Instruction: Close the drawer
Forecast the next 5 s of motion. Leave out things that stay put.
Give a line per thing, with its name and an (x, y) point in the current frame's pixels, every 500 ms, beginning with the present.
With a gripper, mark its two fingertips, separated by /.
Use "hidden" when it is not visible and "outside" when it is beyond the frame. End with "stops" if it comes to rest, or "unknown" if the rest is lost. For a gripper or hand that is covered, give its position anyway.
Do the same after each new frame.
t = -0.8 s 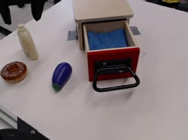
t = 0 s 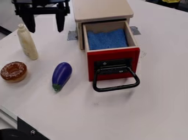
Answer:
red-front wooden drawer: (111, 53) (111, 53) (111, 53) (111, 53) (111, 53) (111, 53) (111, 53) (111, 53) (109, 45) (105, 35) (104, 32)
black robot gripper: (32, 32)/(60, 32) (44, 59)/(72, 64) (45, 85)/(72, 96) (52, 107)/(77, 125) (69, 116)/(94, 136) (91, 114)/(117, 132) (115, 95)/(141, 108) (124, 81)/(148, 91) (123, 63)/(146, 70) (114, 49)/(137, 54) (110, 45)/(132, 51)

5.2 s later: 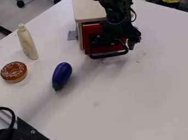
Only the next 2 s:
red-front wooden drawer: (103, 31) (102, 28) stops
black robot gripper: (109, 44)/(131, 50) (106, 42)/(127, 48) (99, 40)/(122, 44) (89, 36)/(115, 39) (82, 33)/(111, 35)

